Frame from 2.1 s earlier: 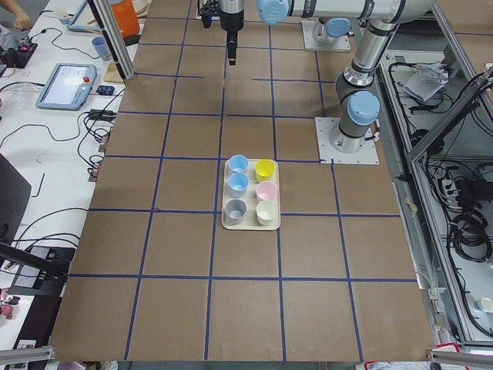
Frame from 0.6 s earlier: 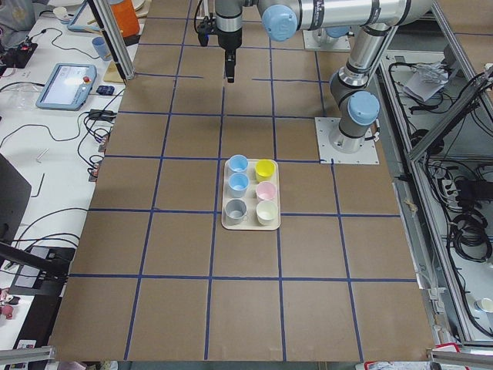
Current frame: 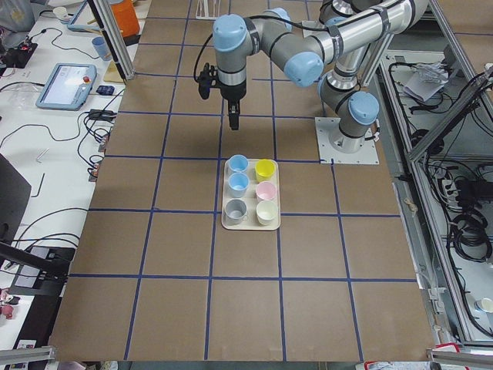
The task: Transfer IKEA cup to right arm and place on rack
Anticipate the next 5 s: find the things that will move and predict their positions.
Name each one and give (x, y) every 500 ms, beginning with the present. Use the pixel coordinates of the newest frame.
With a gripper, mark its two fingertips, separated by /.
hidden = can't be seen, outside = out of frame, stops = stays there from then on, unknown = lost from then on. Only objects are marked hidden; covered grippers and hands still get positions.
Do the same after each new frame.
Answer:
grey cup: (236, 211) (236, 211) (236, 211) (236, 211) (236, 211) (236, 211) (233, 213) (227, 200) (216, 163) (214, 138) (213, 116)
robot's left gripper: (236, 132)/(236, 111) (243, 188)/(244, 165) (242, 217)/(242, 194) (236, 228)/(236, 205) (236, 230)/(236, 207) (237, 223)/(237, 218) (234, 220)/(234, 220) (229, 211)/(229, 211) (217, 172)/(217, 171) (214, 141)/(214, 140) (214, 128)/(214, 127)
robot's right gripper: outside outside outside outside outside outside outside outside (203, 3)/(223, 5) (206, 7)/(226, 8) (208, 12)/(229, 12)

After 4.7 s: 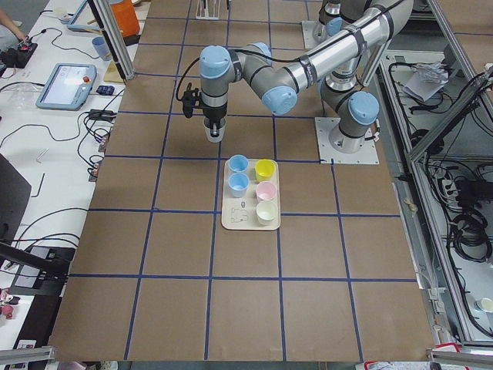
grey cup: (214, 130) (213, 107) (212, 84) (209, 64) (207, 46) (215, 27) (223, 13) hidden hidden hidden hidden
robot's left gripper: (215, 136)/(215, 136) (212, 119)/(212, 119) (209, 92)/(209, 91) (208, 70)/(208, 69) (207, 56)/(207, 56) (213, 23)/(213, 23) (220, 12)/(220, 11) (222, 8)/(222, 7) (223, 7)/(223, 6) (223, 6)/(223, 5) (223, 13)/outside
robot's right gripper: (207, 9)/(228, 10) (208, 13)/(229, 13) (208, 13)/(229, 13) (209, 14)/(230, 13) (209, 12)/(230, 12) (209, 12)/(230, 12) (208, 9)/(230, 9) (207, 5)/(229, 4) outside outside outside

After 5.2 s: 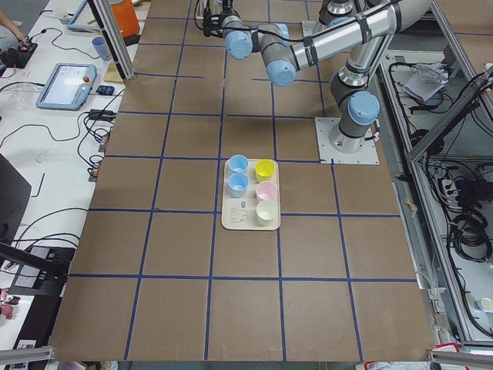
robot's left gripper: (223, 17)/outside (225, 21)/outside (224, 53)/(220, 29) (226, 76)/(220, 56) (232, 71)/(227, 56) (229, 68)/(226, 54) (220, 63)/(219, 48) stops
robot's right gripper: outside (212, 1)/(228, 1) (213, 4)/(227, 4) (217, 4)/(231, 3) outside outside outside outside outside stops

